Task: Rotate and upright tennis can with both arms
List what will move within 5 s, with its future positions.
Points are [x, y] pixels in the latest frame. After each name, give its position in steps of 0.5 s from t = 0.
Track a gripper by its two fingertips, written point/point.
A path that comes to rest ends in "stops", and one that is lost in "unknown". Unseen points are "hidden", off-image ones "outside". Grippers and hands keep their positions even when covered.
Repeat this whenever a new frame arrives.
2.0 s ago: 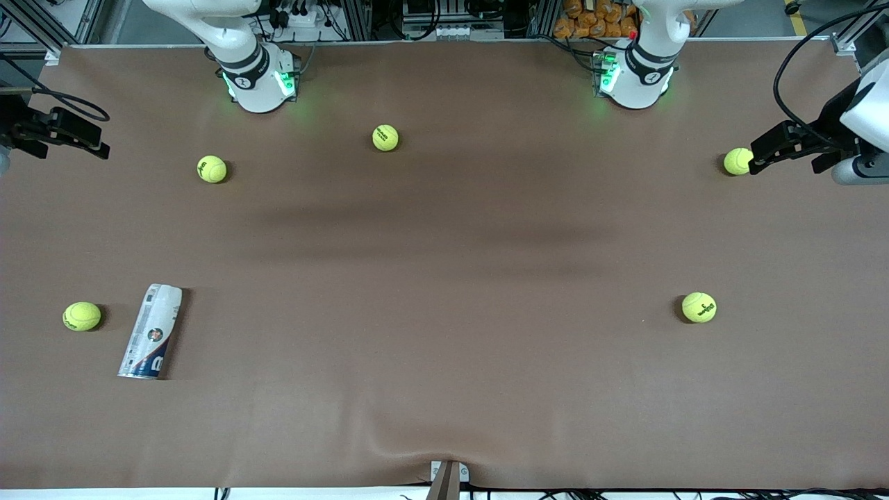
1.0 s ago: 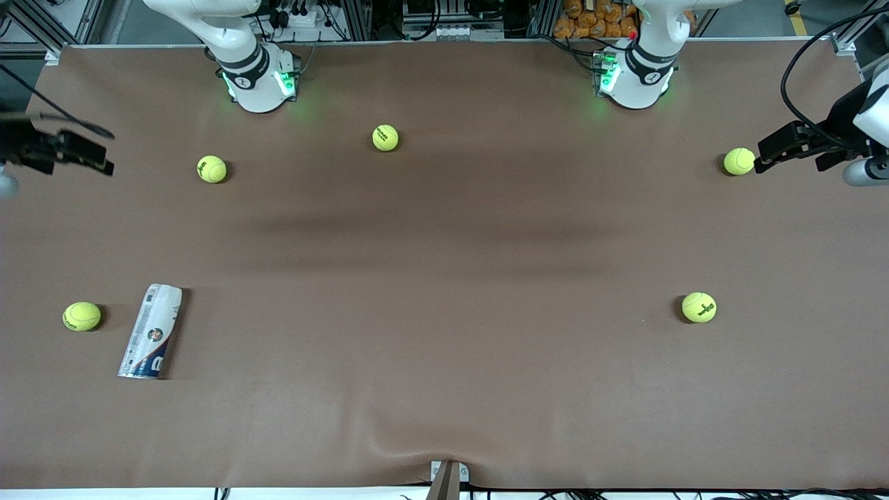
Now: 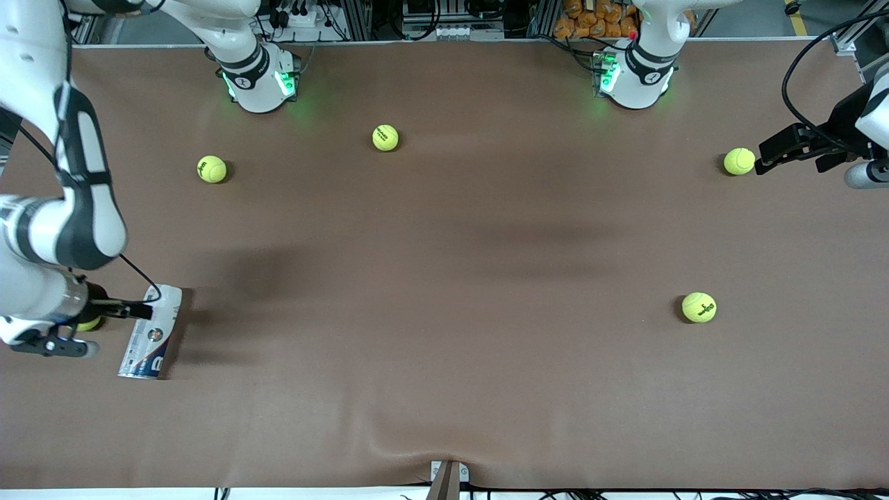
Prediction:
white and blue tennis ball can: [150, 331] [150, 331] [150, 331] [150, 331] [150, 331] [147, 331] [139, 333] [119, 342] [133, 356] [242, 349] [361, 315]
robot's right gripper: [104, 311]/[146, 316] [111, 327]/[151, 330] [118, 327]/[157, 331] [125, 328]/[163, 332] [132, 328]/[169, 331] [133, 329]/[160, 332] [131, 331]/[157, 333] [108, 340]/[133, 341] [120, 360]/[150, 356] [229, 358]/[259, 340] [346, 323]/[363, 299]

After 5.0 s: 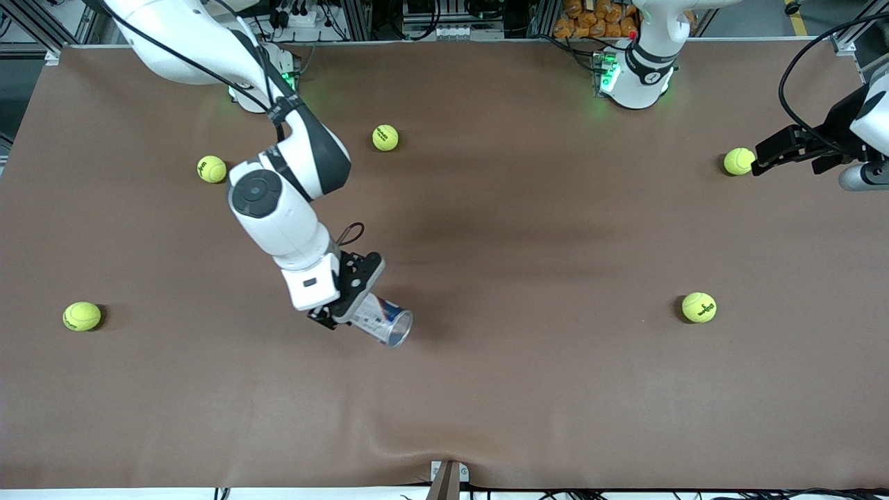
white and blue tennis ball can: [368, 312] [380, 295] [401, 283] [414, 279] stops
robot's left gripper: [756, 171]/[812, 169] [752, 170]/[808, 170] [754, 169]/[808, 169] [751, 171]/[805, 171] [744, 173]/[793, 174] [709, 195]/[741, 198] [652, 223]/[677, 229] [609, 247]/[625, 256] [568, 269]/[579, 276] [536, 277]/[542, 283] [491, 279]/[502, 283]
robot's right gripper: [348, 323]/[364, 298] [377, 309]/[381, 284] [408, 293]/[409, 270] [409, 297]/[411, 262] [395, 289]/[400, 249] [251, 299]/[285, 258] [81, 252]/[143, 234] [15, 182]/[76, 178] [6, 171]/[65, 172] [18, 162]/[76, 162] [0, 154]/[56, 157]

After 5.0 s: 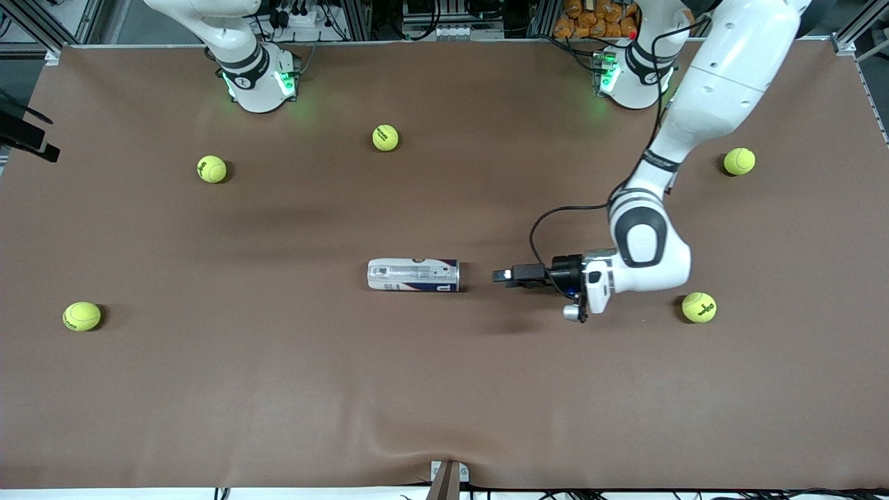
white and blue tennis ball can: [414, 275] [414, 275] [414, 275] [414, 275] [414, 275] [413, 279] [416, 293] [428, 300] [451, 300] [461, 285] [490, 254]
robot's left gripper: [494, 278]/[504, 283] [479, 281]/[489, 286] [464, 275]/[473, 280] [451, 269]/[461, 275] [449, 273]/[454, 277] [448, 278]/[449, 279] [448, 291]/[449, 292] [456, 299]/[457, 300] [475, 301]/[477, 301] [465, 279]/[468, 280] [501, 241]/[503, 241]
robot's right gripper: outside/[55, 156] [6, 159]/[60, 162] [9, 163]/[66, 166] stops

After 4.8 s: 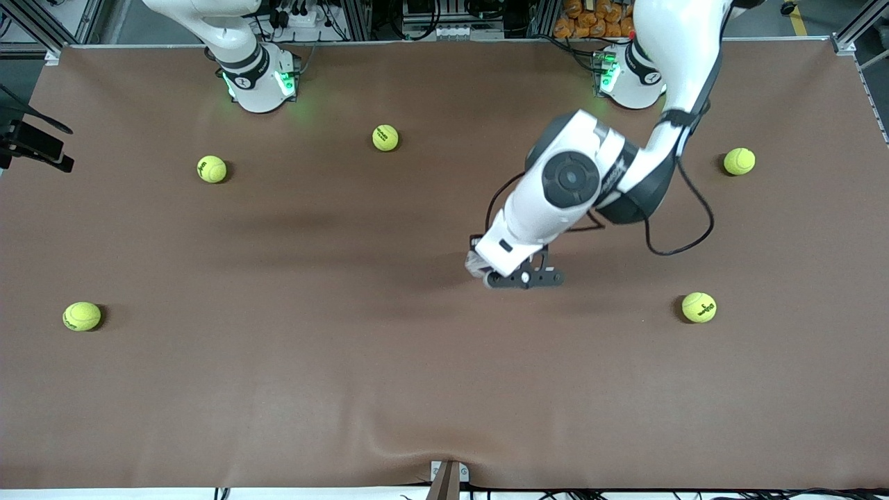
white and blue tennis ball can: [489, 262] [493, 239] [472, 236] [459, 240] [451, 243] stops
robot's left gripper: [491, 255]/[494, 255] [485, 229]/[487, 229] [458, 226]/[460, 225] [437, 231]/[439, 230] [433, 235]/[439, 234] [425, 237]/[445, 233] [408, 230]/[445, 223] [437, 242]/[482, 234] [516, 281]/[566, 271] [589, 309]/[639, 296] [653, 319]/[699, 306]

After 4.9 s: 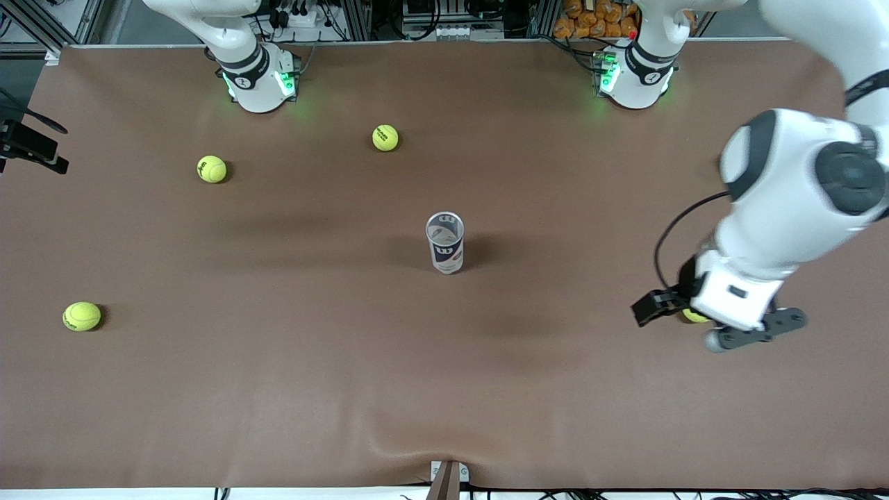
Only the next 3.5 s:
robot's left gripper: [640, 322]/[687, 308] [678, 288]/[727, 274] [724, 236]/[779, 222] [772, 191]/[831, 181] [796, 174]/[855, 166] [793, 168]/[853, 165] [785, 168]/[845, 166] [785, 167]/[845, 166]

